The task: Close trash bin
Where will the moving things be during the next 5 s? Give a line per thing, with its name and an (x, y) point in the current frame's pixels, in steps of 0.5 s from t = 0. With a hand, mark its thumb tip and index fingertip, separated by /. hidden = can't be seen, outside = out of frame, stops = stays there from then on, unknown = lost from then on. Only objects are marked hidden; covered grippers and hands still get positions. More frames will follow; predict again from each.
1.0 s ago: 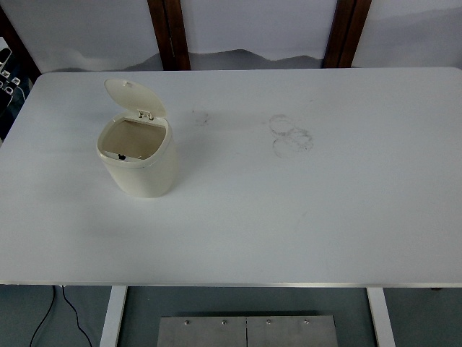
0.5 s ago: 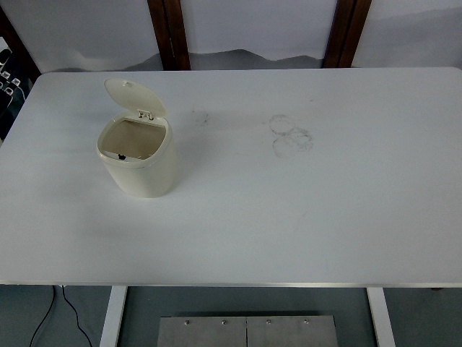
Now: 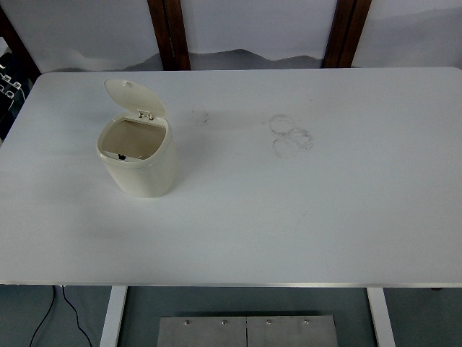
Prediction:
cream trash bin lid: (135, 98) (135, 98) (135, 98) (135, 98) (135, 98) (135, 98) (135, 98) (135, 99) (132, 110) (130, 119) (131, 127)
black and white robot hand: (2, 114)/(23, 77) (4, 116)/(28, 79) (20, 94)/(37, 65) (60, 38)/(89, 19) (115, 15)/(135, 12) (113, 56)/(113, 30) (115, 82)/(107, 47) (120, 108)/(115, 70) (115, 140)/(115, 101) (106, 154)/(108, 117) (100, 166)/(103, 129)

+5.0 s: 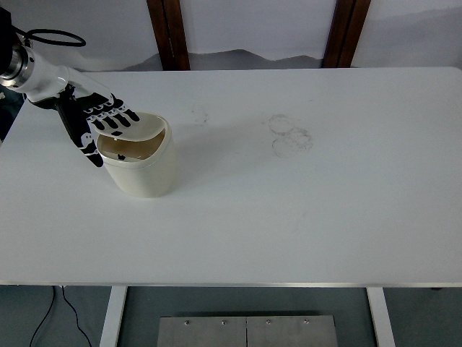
cream trash bin lid: (131, 127) (132, 134) (133, 136) (133, 136) (133, 138) stops
black and white robot hand: (100, 166)/(103, 129) (102, 180)/(105, 145) (103, 185)/(105, 150) (103, 187)/(105, 151) (101, 188)/(104, 154) (100, 188)/(102, 153) (109, 151)/(111, 115) (148, 35)/(151, 1) outside outside outside

